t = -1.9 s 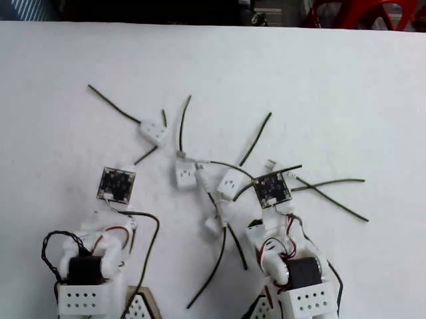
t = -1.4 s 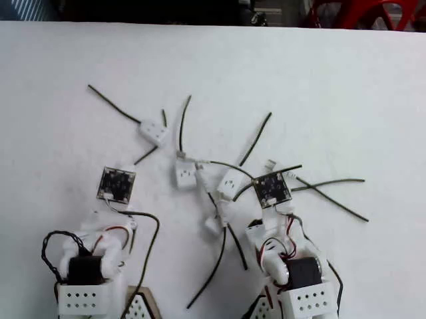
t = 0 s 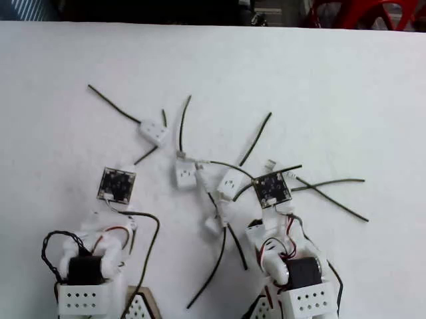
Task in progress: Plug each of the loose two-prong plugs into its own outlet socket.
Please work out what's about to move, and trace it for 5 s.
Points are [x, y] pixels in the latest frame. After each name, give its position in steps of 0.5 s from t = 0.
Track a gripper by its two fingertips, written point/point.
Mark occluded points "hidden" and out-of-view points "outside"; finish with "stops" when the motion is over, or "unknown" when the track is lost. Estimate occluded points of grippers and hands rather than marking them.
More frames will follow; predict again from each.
white two-prong plug with cord: [301, 188] [301, 188] [301, 188] [301, 188] [301, 188] [302, 188] [302, 186] [298, 175] [291, 177] [284, 191] [285, 188]
white two-prong plug with cord: [306, 184] [306, 184] [306, 184] [306, 184] [306, 184] [306, 183] [306, 179] [305, 172] [299, 170] [290, 174] [290, 174]
left gripper: [120, 219]/[125, 220] [119, 213]/[124, 214] [118, 209]/[124, 209] stops
right gripper: [254, 221]/[260, 219] [260, 205]/[267, 204] [265, 191]/[274, 191] [272, 184]/[284, 185] [269, 185]/[284, 189] [265, 186]/[282, 194] [262, 185]/[281, 194] [267, 185]/[284, 191] [271, 196]/[288, 198] [272, 215]/[289, 214] [272, 214]/[290, 213]

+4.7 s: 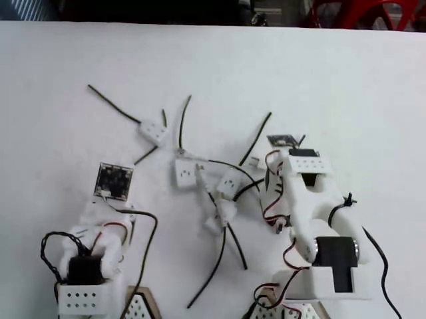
right gripper: [272, 219]/[289, 216] [272, 211]/[290, 211] [272, 209]/[290, 209] [272, 209]/[290, 209] [272, 207]/[290, 208] [272, 207]/[289, 208] [272, 209]/[288, 209] [272, 210]/[288, 211] [274, 217]/[287, 217] [275, 214]/[287, 214] [275, 211]/[287, 210]

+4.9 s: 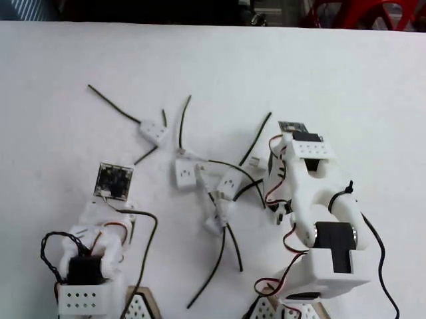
white two-prong plug with cord: [285, 185] [285, 186] [290, 179] [297, 154] [297, 133] [252, 128] [180, 146] [156, 181] [195, 190] [214, 212] [232, 168]
white two-prong plug with cord: [290, 174] [290, 174] [290, 169] [271, 166] [260, 189] [266, 226] stops
left gripper: [118, 209]/[124, 209] [118, 209]/[124, 209] [118, 209]/[124, 209] [118, 209]/[124, 209] [118, 205]/[123, 206] [113, 172]/[118, 173] [88, 137]/[93, 136] [132, 152]/[139, 154] [173, 184]/[179, 186] [188, 198]/[193, 201] [147, 177]/[154, 180]
right gripper: [275, 210]/[287, 210] [276, 213]/[286, 212] [280, 204]/[290, 203] [288, 186]/[298, 185] [288, 172]/[300, 171] [248, 171]/[262, 170] [192, 195]/[203, 189] [177, 223]/[186, 214] [178, 229]/[188, 219] [175, 233]/[185, 222] [197, 197]/[209, 191]

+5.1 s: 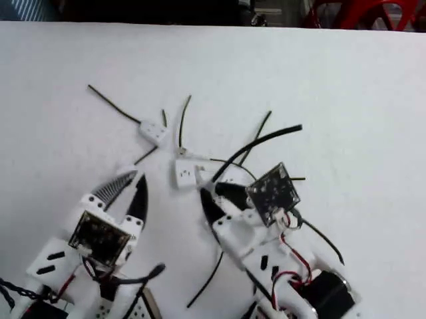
white outlet socket with cord: [131, 166] [131, 166] [131, 166] [131, 166] [131, 166] [131, 166] [127, 162] [124, 159] [124, 161] [129, 167] [127, 165]
white two-prong plug with cord: [236, 156] [258, 133] [275, 128] [282, 131] stops
left gripper: [136, 171]/[144, 174] [141, 178]/[151, 182] [149, 181]/[169, 187] [144, 179]/[168, 187] [129, 174]/[149, 185] [114, 169]/[129, 183] [107, 165]/[123, 180] [99, 160]/[115, 174] [88, 150]/[100, 162] [74, 141]/[90, 158] [88, 147]/[105, 164]
right gripper: [202, 188]/[215, 183] [227, 163]/[240, 163] [245, 154]/[258, 156] [251, 154]/[264, 157] stops

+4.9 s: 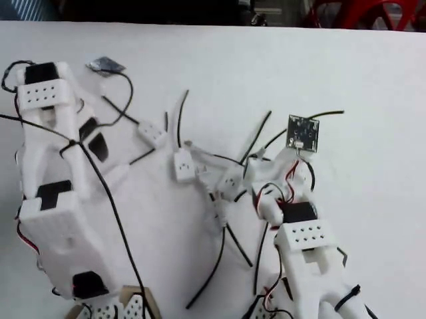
white outlet socket with cord: [127, 165] [125, 163] [124, 158] [122, 152] [121, 145] [142, 160] [154, 169] [150, 169] [149, 170] [147, 172] [150, 173]
left gripper: [87, 144]/[104, 161] [94, 161]/[108, 173] [95, 162]/[108, 174] [93, 154]/[106, 167] [90, 145]/[104, 160] [114, 167]/[126, 179] [126, 179]/[137, 189] [123, 174]/[134, 185] [119, 168]/[131, 180] [117, 166]/[129, 177] [126, 176]/[137, 187]

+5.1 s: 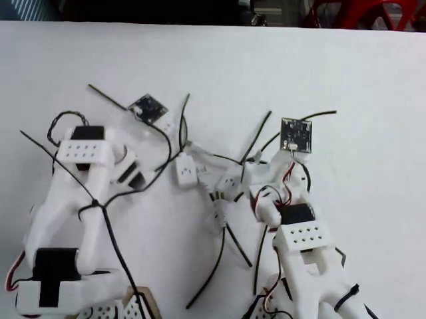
white outlet socket with cord: [151, 173] [153, 177] [158, 180] [156, 179] [153, 177] [151, 176] stops
white two-prong plug with cord: [276, 135] [276, 135] [276, 135] [276, 135] [261, 139] [222, 149] [182, 160] [149, 168] [123, 171] [124, 170] [124, 168]
left gripper: [127, 177]/[139, 189] [119, 180]/[131, 192] [111, 164]/[123, 176] [134, 181]/[145, 193] [124, 182]/[136, 193] [108, 186]/[119, 193] [91, 189]/[102, 193] [81, 192]/[92, 193] [82, 193]/[93, 193] [95, 180]/[105, 182] [107, 167]/[118, 170]
right gripper: [248, 158]/[261, 161] [248, 158]/[261, 161] [248, 158]/[261, 161] [248, 158]/[261, 161] [236, 163]/[248, 165] [204, 174]/[216, 173] [173, 185]/[183, 181] [145, 193]/[155, 187] [124, 197]/[133, 190] [123, 195]/[132, 188] [121, 192]/[131, 186]

